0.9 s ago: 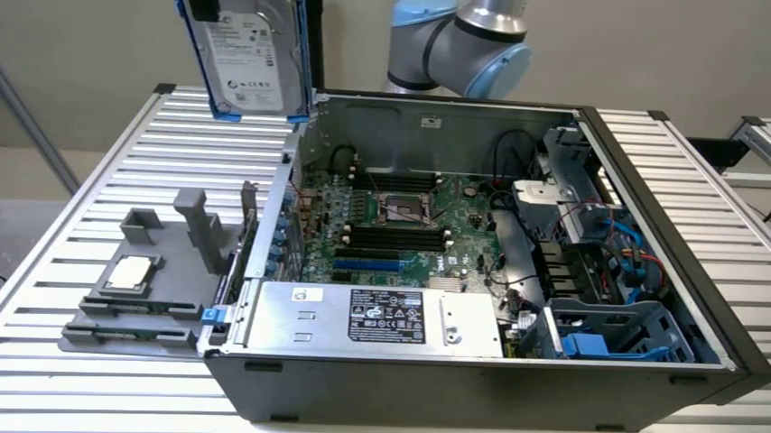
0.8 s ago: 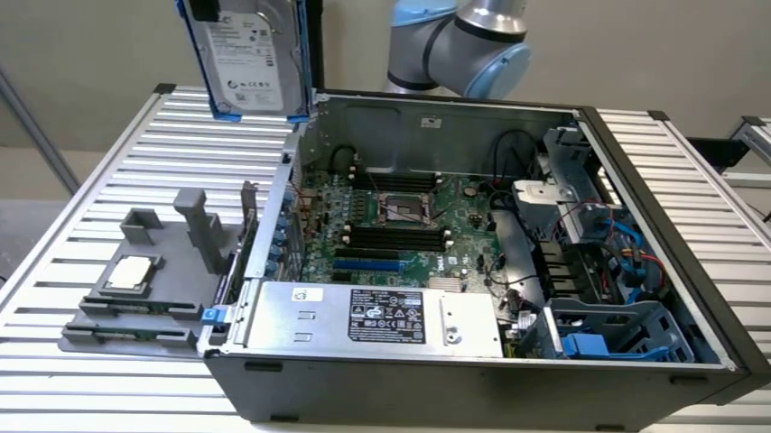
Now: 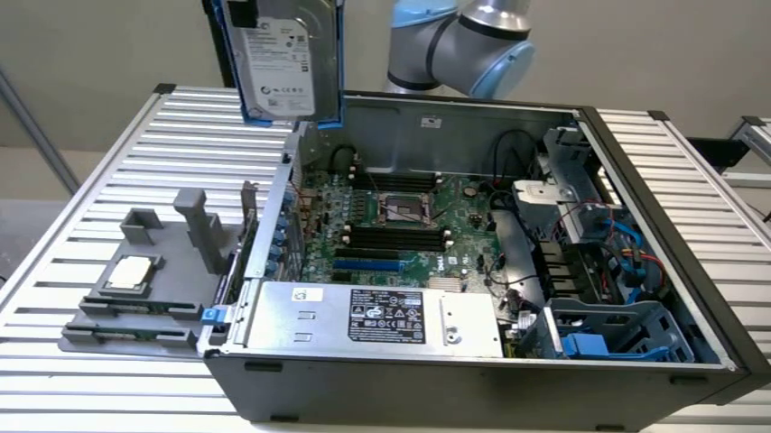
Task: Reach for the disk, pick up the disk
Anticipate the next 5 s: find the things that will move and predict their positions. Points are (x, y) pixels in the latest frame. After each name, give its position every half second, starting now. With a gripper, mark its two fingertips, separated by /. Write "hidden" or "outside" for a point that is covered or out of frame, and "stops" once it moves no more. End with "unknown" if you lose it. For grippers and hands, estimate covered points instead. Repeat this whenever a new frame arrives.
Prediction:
hard drive in blue caddy: (284, 58) (308, 62) (331, 65) (353, 70) (370, 77) (388, 84) (407, 88) (436, 94) (467, 101) (491, 108) (512, 115)
gripper: (251, 10)/(247, 22) (275, 13)/(272, 26) (299, 16)/(296, 29) (319, 21)/(318, 34) (334, 28)/(333, 42) (350, 35)/(350, 49) (374, 41)/(375, 56) (401, 47)/(403, 63) (428, 53)/(431, 69) (455, 60)/(460, 76) (476, 67)/(482, 85)

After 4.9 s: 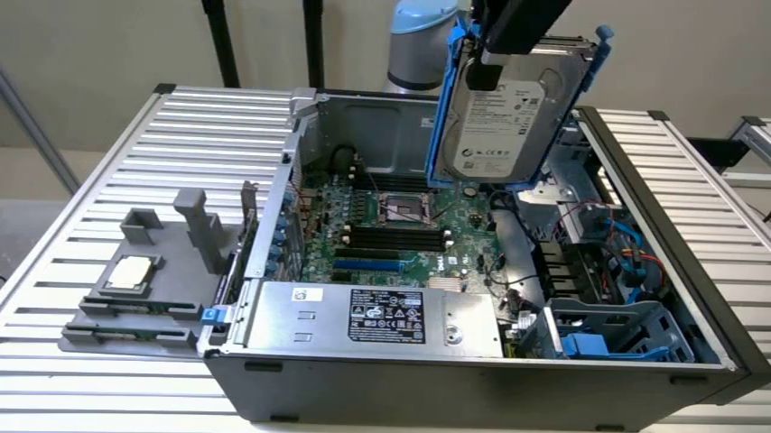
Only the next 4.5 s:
hard drive in blue caddy: (508, 113) (527, 122) (546, 131) (566, 140) (590, 149) (617, 159) (644, 169) (671, 179) (694, 189) (717, 200)
gripper: (472, 66)/(478, 83) (489, 74)/(496, 92) (508, 82)/(515, 101) (530, 91)/(539, 111) (555, 100)/(565, 121) (580, 110)/(591, 132) (609, 120)/(622, 142) (638, 130)/(653, 154) (664, 142)/(682, 167) (692, 154)/(711, 181)

